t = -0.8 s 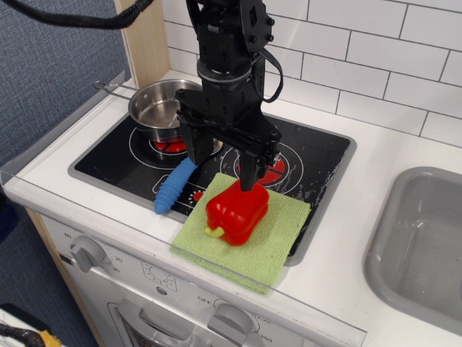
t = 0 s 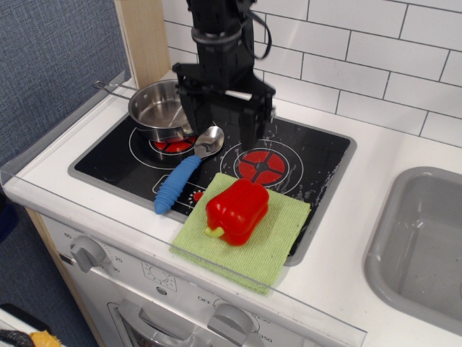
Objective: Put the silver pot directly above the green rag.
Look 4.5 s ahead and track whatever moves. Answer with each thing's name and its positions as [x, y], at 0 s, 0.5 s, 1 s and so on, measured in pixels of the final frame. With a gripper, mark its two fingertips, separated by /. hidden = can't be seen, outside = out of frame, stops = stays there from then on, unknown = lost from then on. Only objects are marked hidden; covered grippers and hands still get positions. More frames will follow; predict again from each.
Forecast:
silver pot: [167, 111] [167, 111] [167, 111] [168, 111] [168, 112] [173, 103] [224, 88] [308, 122] [314, 147] [310, 153]
black robot gripper: [200, 134]/[248, 150] [190, 112]/[235, 126] [189, 101]/[231, 114] [194, 110]/[224, 119] [198, 118]/[218, 125] [206, 116]/[217, 120] [260, 105]/[271, 110] [344, 145]/[355, 151] [346, 170]/[358, 177] [325, 168]/[360, 181]

